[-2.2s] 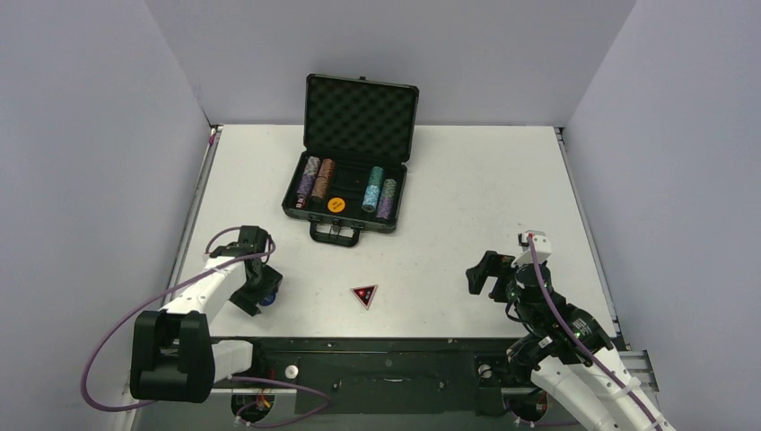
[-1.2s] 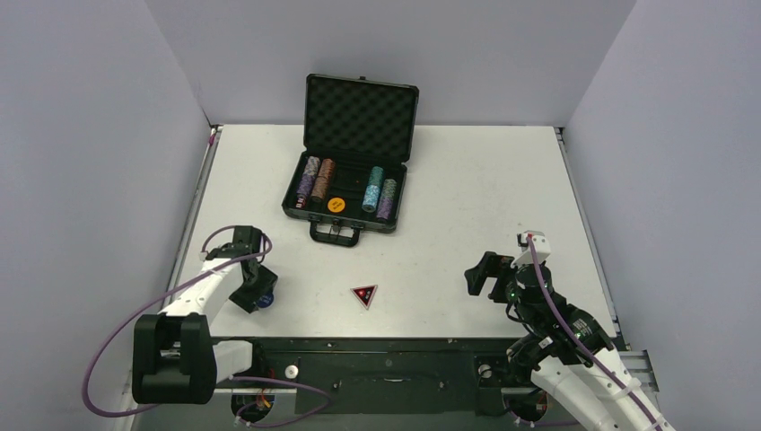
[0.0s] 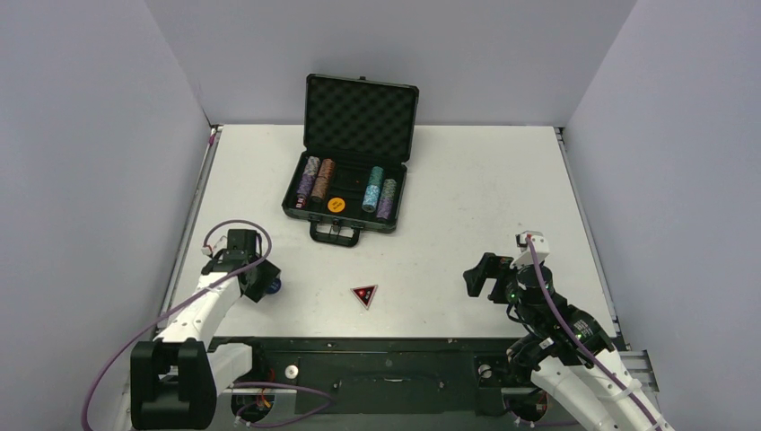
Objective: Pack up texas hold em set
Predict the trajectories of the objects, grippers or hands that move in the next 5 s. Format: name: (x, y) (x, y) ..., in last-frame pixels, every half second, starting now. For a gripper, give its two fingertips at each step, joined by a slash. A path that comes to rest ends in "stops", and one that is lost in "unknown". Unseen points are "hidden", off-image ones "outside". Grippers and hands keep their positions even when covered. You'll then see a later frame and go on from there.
blue round button: (272, 286) (272, 280) (275, 259) (287, 236) (318, 209) (338, 197) (346, 198) (348, 202) (349, 207) stops
robot's left gripper: (267, 289)/(275, 278) (266, 283)/(275, 272) (268, 262)/(277, 252) (281, 239)/(291, 229) (312, 211)/(323, 203) (334, 199)/(345, 193) (338, 204)/(349, 198) (339, 211)/(349, 205) (343, 210)/(353, 204) (343, 212)/(355, 206) (337, 209)/(360, 199)

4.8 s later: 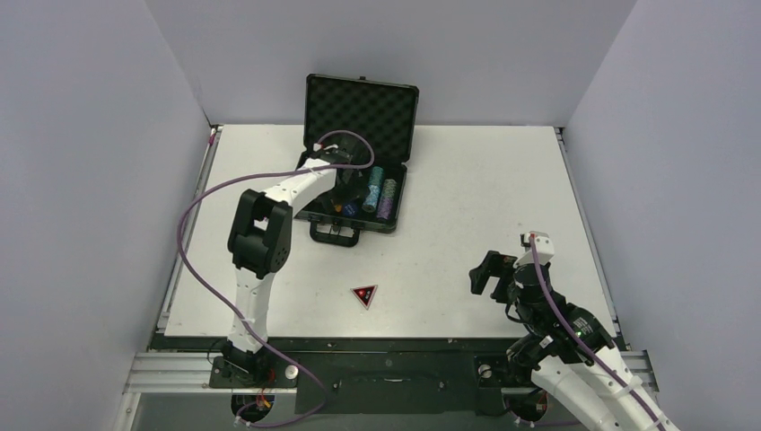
robot's left gripper: (338, 211)/(359, 201) (327, 198)/(353, 189) (308, 232)/(333, 223) (320, 251)/(346, 248) (340, 280)/(364, 284) (352, 294)/(377, 303) (350, 297)/(377, 309) (345, 279)/(374, 287) (345, 283)/(370, 293) (352, 289)/(375, 298) (353, 287)/(378, 296)
robot's right gripper: (470, 271)/(501, 277) (473, 269)/(504, 276) (476, 252)/(511, 260) (467, 256)/(499, 266) (461, 262)/(490, 270) (459, 262)/(488, 271) (456, 262)/(487, 269) (467, 269)/(499, 274) stops

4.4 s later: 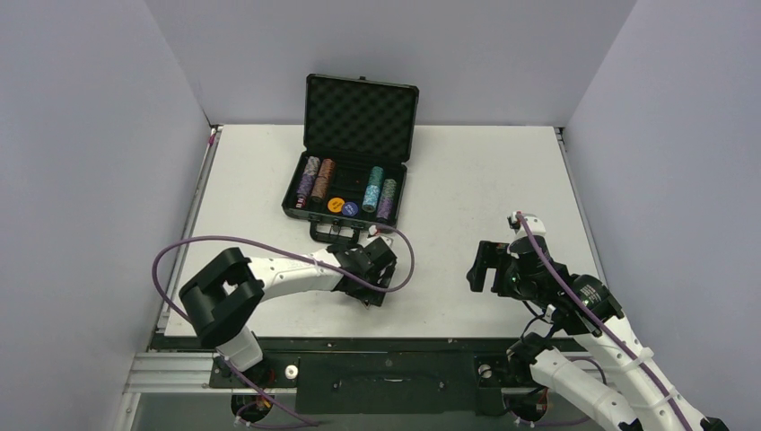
red and black triangular marker: (365, 294) (365, 294) (365, 294) (366, 295) (367, 295) (370, 280) (365, 254) (355, 226) (352, 209) (350, 192) (348, 179)
robot's left gripper: (352, 290)/(374, 299) (353, 288)/(377, 296) (354, 286)/(378, 295) (358, 288)/(376, 294) (357, 289)/(375, 295) (362, 278)/(380, 284) (355, 249)/(374, 254) (341, 218)/(361, 221) (339, 200)/(358, 200) (343, 185)/(360, 181) (337, 182)/(353, 176)

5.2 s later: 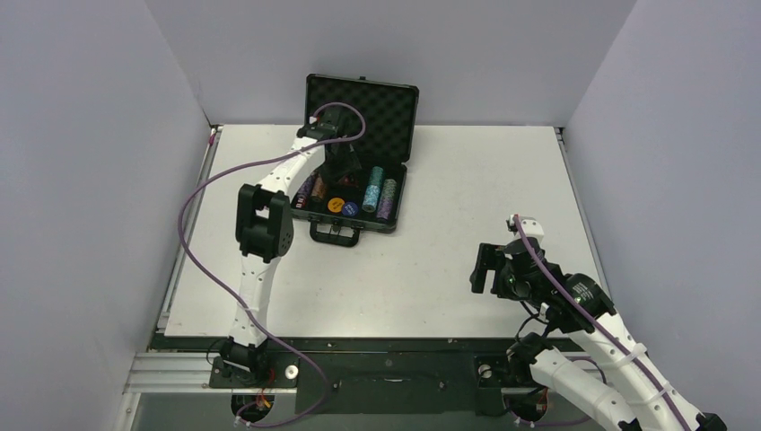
robot's left gripper: (338, 183)/(353, 176) (337, 180)/(352, 174) (338, 178)/(353, 171) (339, 179)/(354, 173) (339, 183)/(354, 177) (338, 183)/(353, 176) (329, 185)/(356, 175) (315, 178)/(344, 168) (284, 194)/(316, 184) (249, 220)/(282, 207) (245, 249)/(279, 236)
robot's right gripper: (471, 277)/(503, 281) (470, 279)/(501, 283) (470, 280)/(501, 283) (469, 280)/(500, 283) (468, 281)/(500, 283) (468, 281)/(500, 283) (468, 281)/(499, 283) (468, 281)/(499, 284) (468, 280)/(499, 284) (466, 261)/(497, 266) (451, 221)/(483, 228)

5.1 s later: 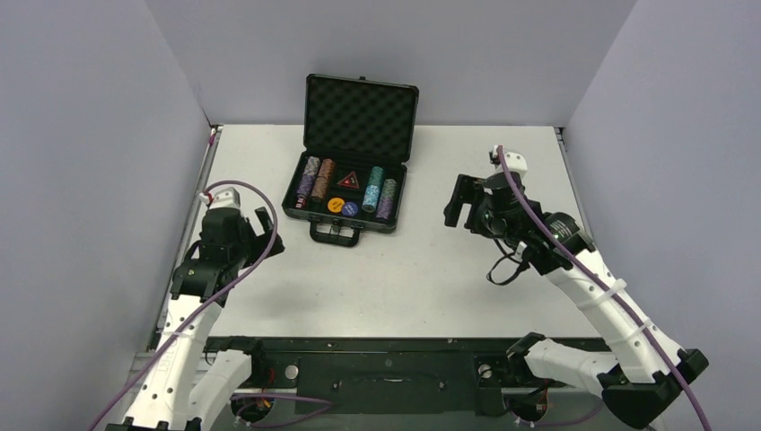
blue round button: (350, 208) (350, 208) (350, 208) (350, 208) (350, 208) (350, 208) (348, 211) (345, 220) (345, 230) (348, 236) (348, 237)
red and black triangular marker: (348, 181) (348, 181) (348, 181) (348, 181) (348, 181) (348, 181) (351, 183) (356, 192) (367, 207) (372, 214) (373, 215)
black poker chip case: (352, 158) (352, 158) (352, 158) (352, 158) (352, 158) (352, 158) (354, 161) (367, 169) (382, 184) (389, 193) (391, 195)
robot's left gripper: (245, 251)/(278, 238) (249, 253)/(283, 241) (267, 251)/(300, 242) (283, 193)/(318, 183) (280, 178)/(317, 172) (281, 179)/(317, 173) (281, 185)/(317, 179) (271, 209)/(308, 202) (265, 247)/(302, 241) (272, 260)/(308, 253) (278, 249)/(313, 240)
robot's right gripper: (446, 210)/(478, 216) (406, 147)/(437, 150) (412, 109)/(433, 120) (406, 104)/(419, 116) (411, 115)/(418, 122) (407, 123)/(411, 127) (414, 130)/(415, 131) (430, 157)/(432, 157) (444, 193)/(446, 193) (453, 210)/(455, 210) (447, 196)/(465, 201)

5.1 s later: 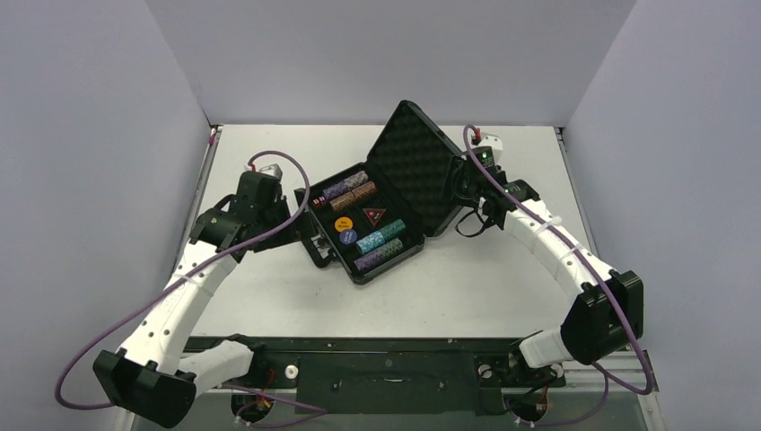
black poker chip case: (391, 195) (391, 195) (391, 195) (391, 195) (390, 194) (386, 193) (383, 193) (379, 195) (372, 198) (368, 204) (367, 205)
robot's left gripper: (281, 240)/(316, 231) (289, 219)/(323, 208) (292, 215)/(327, 206) (298, 221)/(330, 211) (282, 234)/(311, 218) (275, 250)/(301, 230) (283, 247)/(305, 228) (327, 214)/(345, 202) (358, 192)/(364, 187) (365, 177)/(366, 176) (356, 183)/(358, 181)
robot's right gripper: (447, 190)/(467, 196) (469, 134)/(489, 145) (472, 120)/(479, 128) (461, 152)/(463, 155) (454, 161)/(455, 161) (438, 167)/(439, 168) (430, 160)/(431, 161) (423, 161)/(424, 161) (409, 167)/(409, 167) (399, 173)/(400, 173) (396, 175)/(397, 176)

